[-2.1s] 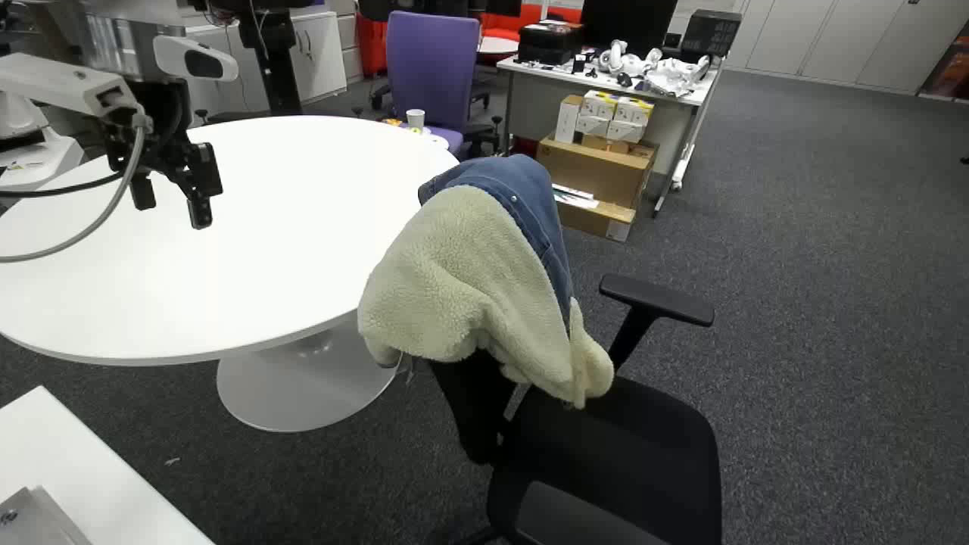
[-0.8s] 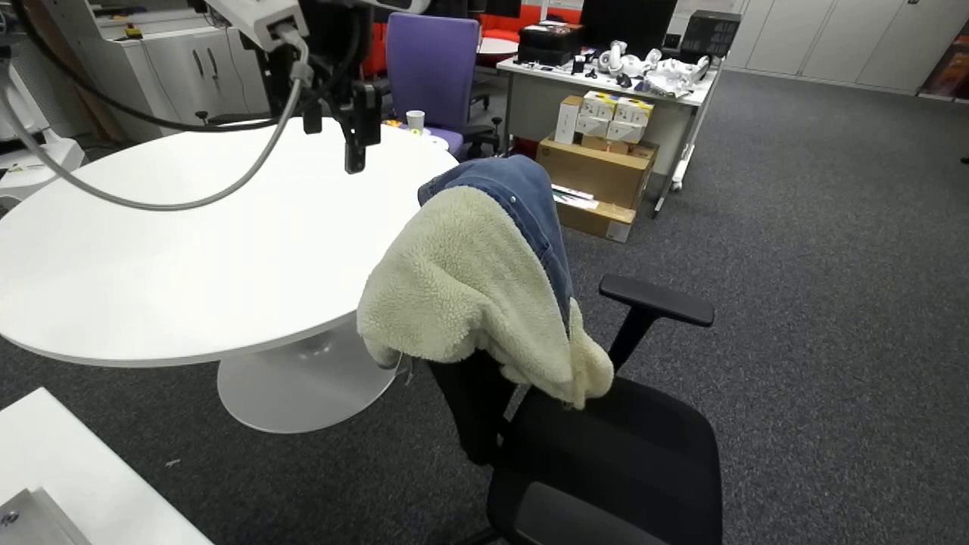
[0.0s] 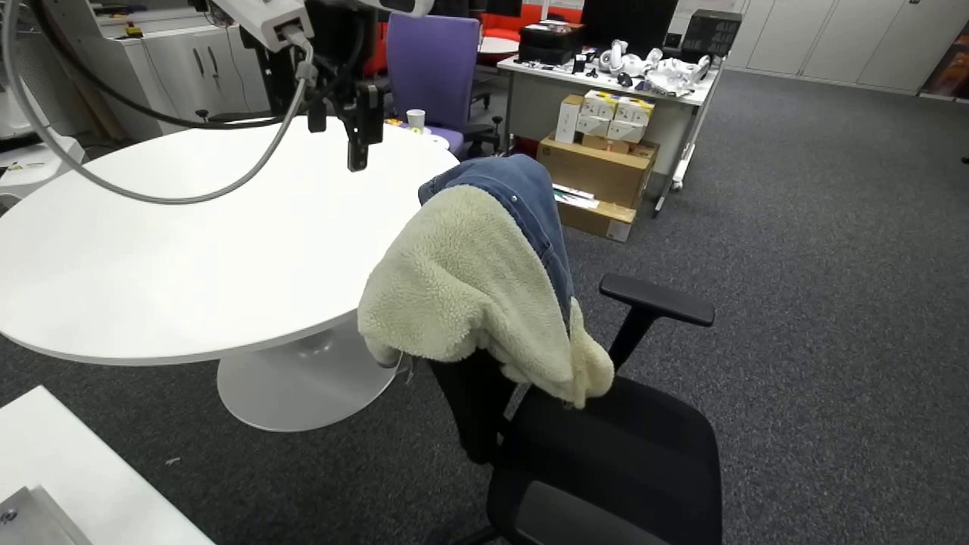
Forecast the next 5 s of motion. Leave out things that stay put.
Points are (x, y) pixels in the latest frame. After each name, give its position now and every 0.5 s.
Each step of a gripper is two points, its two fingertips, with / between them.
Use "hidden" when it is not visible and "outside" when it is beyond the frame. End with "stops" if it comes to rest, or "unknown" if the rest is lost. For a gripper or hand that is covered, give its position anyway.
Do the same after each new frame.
gripper: (359, 171)/(321, 136) (435, 159)/(409, 117) (498, 179)/(490, 132) (522, 211)/(528, 167) (525, 231)/(534, 189) (538, 263)/(549, 223) (535, 261)/(546, 221) (519, 268)/(531, 231) (538, 308)/(556, 274) (533, 329)/(553, 298) (521, 304)/(539, 271)

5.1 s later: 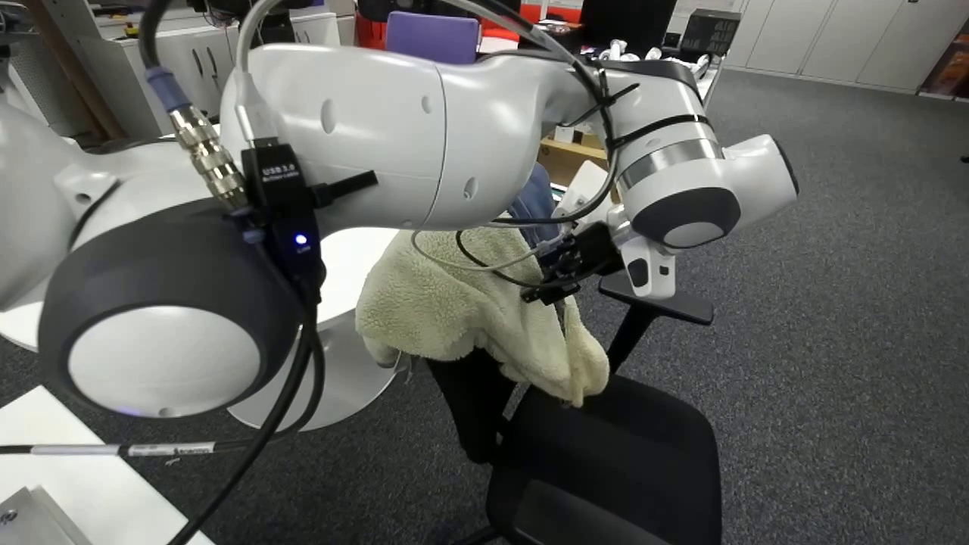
cream fleece garment: (477, 291) (477, 291) (477, 291) (475, 291) (471, 292) (469, 294) (469, 297) (479, 297) (497, 296) stops
gripper: (522, 300)/(540, 267) (530, 288)/(547, 254) (533, 287)/(549, 253) (531, 304)/(546, 270) (516, 323)/(529, 289) (499, 317)/(508, 281) (504, 317)/(512, 284) (518, 299)/(521, 287) (562, 264)/(564, 258) stops

